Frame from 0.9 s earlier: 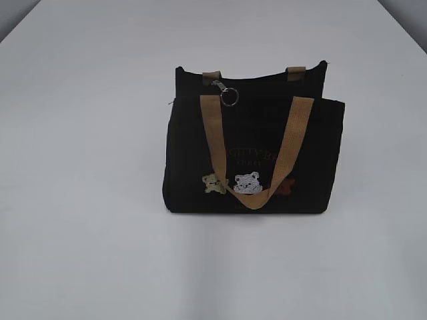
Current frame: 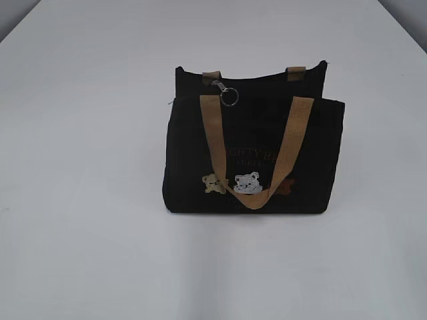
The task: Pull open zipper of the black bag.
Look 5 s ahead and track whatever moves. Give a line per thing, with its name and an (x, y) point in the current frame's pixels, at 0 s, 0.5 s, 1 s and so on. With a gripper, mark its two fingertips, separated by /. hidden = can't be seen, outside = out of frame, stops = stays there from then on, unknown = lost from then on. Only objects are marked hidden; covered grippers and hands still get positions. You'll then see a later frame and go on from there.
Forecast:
metal zipper pull with ring: (226, 93) (226, 93) (226, 93) (226, 93) (227, 93) (229, 93) (229, 91) (231, 90) (299, 88) (311, 88) (311, 88)
robot's left gripper: outside outside (110, 109)/(121, 120) (166, 127)/(176, 143) (205, 137)/(207, 140) (206, 137)/(208, 140) (206, 137)/(208, 140) (206, 137)/(207, 140) (204, 136)/(206, 139) (165, 131)/(185, 138) (40, 155)/(65, 159)
robot's right gripper: outside outside outside outside outside (250, 100)/(255, 86) (233, 101)/(236, 85) (238, 95)/(238, 94) (342, 86)/(344, 85) (367, 120)/(399, 122) outside

